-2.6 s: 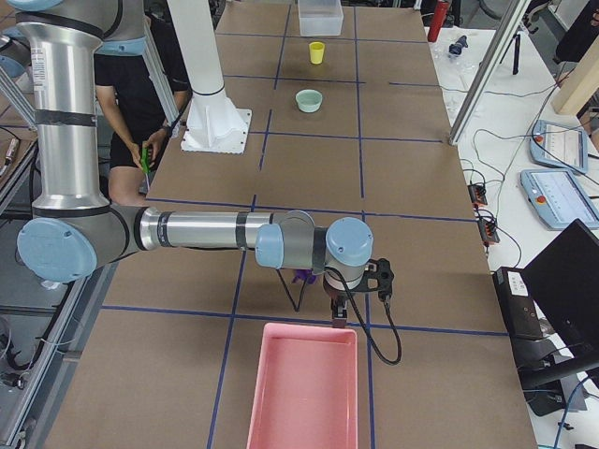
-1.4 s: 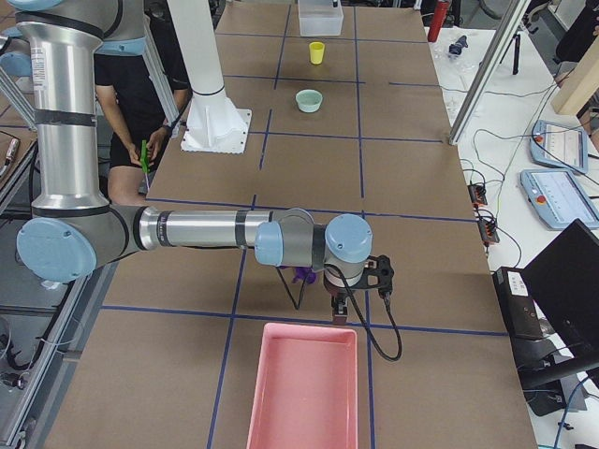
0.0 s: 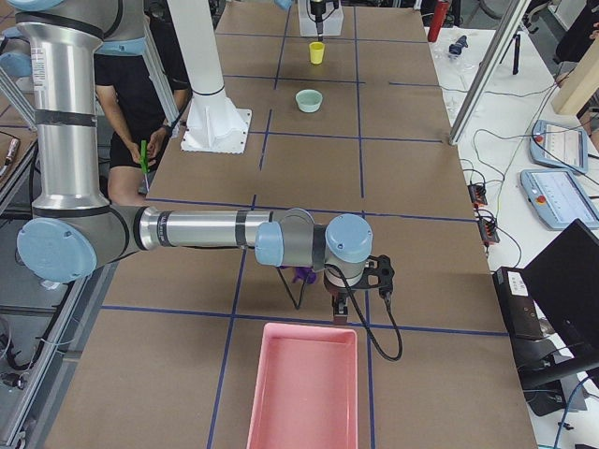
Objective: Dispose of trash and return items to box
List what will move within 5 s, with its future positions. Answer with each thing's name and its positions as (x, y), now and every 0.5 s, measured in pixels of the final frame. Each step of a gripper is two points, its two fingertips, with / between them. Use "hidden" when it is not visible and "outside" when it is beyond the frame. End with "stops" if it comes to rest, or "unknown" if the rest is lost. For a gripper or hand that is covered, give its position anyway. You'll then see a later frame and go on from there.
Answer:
yellow cup: (316, 52) (316, 52) (316, 52) (316, 52) (326, 35) (335, 17) hidden hidden hidden hidden hidden
robot's left gripper: (317, 39)/(318, 46) (315, 43)/(316, 50) (314, 46)/(314, 53) (314, 52)/(314, 53) (316, 46)/(316, 46) (327, 23)/(327, 24) outside outside outside stops
robot's right gripper: (338, 283)/(338, 317) (338, 283)/(338, 317) (337, 283)/(338, 317) (338, 282)/(338, 316) (343, 267)/(344, 301) (342, 246)/(340, 278) (338, 222)/(340, 251) (322, 229)/(320, 256) (305, 227)/(300, 252) (290, 235)/(285, 258) (287, 241)/(284, 256)

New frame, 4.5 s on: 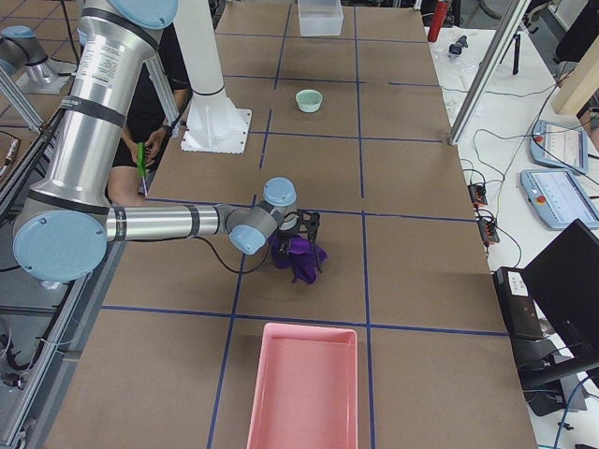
yellow cup: hidden hidden hidden hidden (322, 1) (320, 6) (317, 11) (315, 16) stops
purple cloth: (298, 256) (298, 257) (303, 254) (314, 246) (326, 239) (339, 235) (352, 232) (363, 231) (365, 240) (350, 300) (330, 357)
robot's left gripper: outside outside outside outside outside (316, 5)/(315, 5) (314, 14)/(314, 14) (319, 13)/(317, 16) outside/(329, 7) outside outside
robot's right gripper: (290, 235)/(284, 259) (287, 241)/(285, 255) (291, 242)/(291, 244) (305, 222)/(304, 223) (322, 218)/(321, 220) (339, 210)/(339, 212) (352, 210)/(352, 212) (357, 211)/(358, 212) (358, 224)/(359, 225) (347, 271)/(347, 272) (316, 354)/(317, 357)

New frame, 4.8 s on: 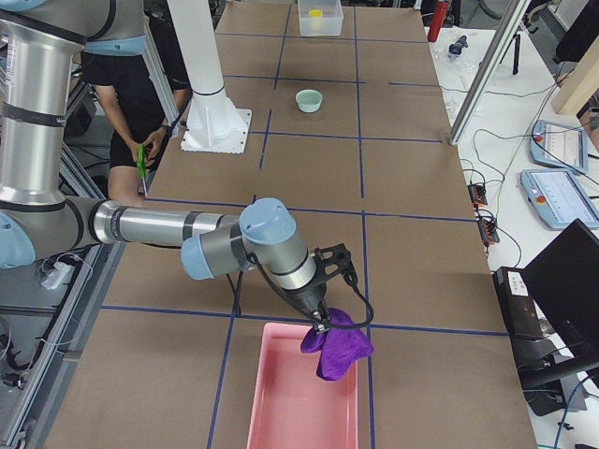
purple cloth: (338, 344) (317, 376) (308, 389) (301, 400) stops
robot's left gripper: outside outside/(352, 2) (345, 17)/(348, 21) (334, 45)/(338, 50) (325, 60)/(328, 66) (320, 67)/(323, 74) (317, 77)/(319, 85) (314, 81)/(316, 89) (311, 87)/(312, 96) (306, 95)/(308, 103) (306, 100)/(306, 101)
robot's right gripper: (331, 325)/(331, 326) (300, 370)/(301, 378) (302, 322)/(303, 354) (315, 278)/(312, 313) (324, 261)/(325, 293) (351, 248)/(353, 279) (358, 261)/(361, 292) (343, 279)/(344, 312) (333, 284)/(333, 317) (333, 281)/(333, 313) (334, 279)/(334, 311)

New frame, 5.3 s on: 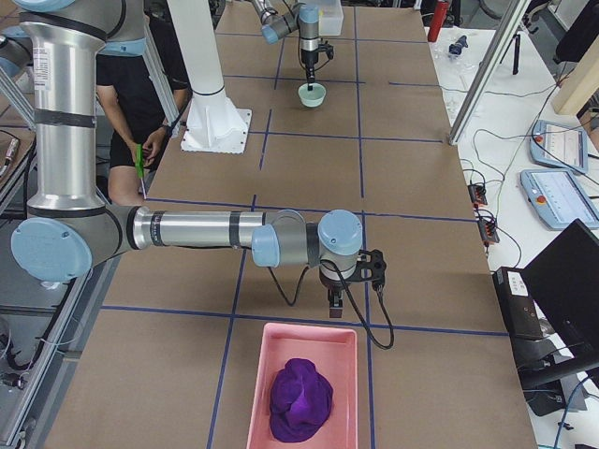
pale green bowl: (312, 94) (336, 61) (344, 39) (352, 18) (358, 0) hidden hidden hidden (326, 9) stops
robot's left gripper: (309, 93)/(309, 93) (332, 59)/(332, 60) (347, 34)/(347, 35) (355, 10)/(355, 11) outside outside outside outside outside outside outside

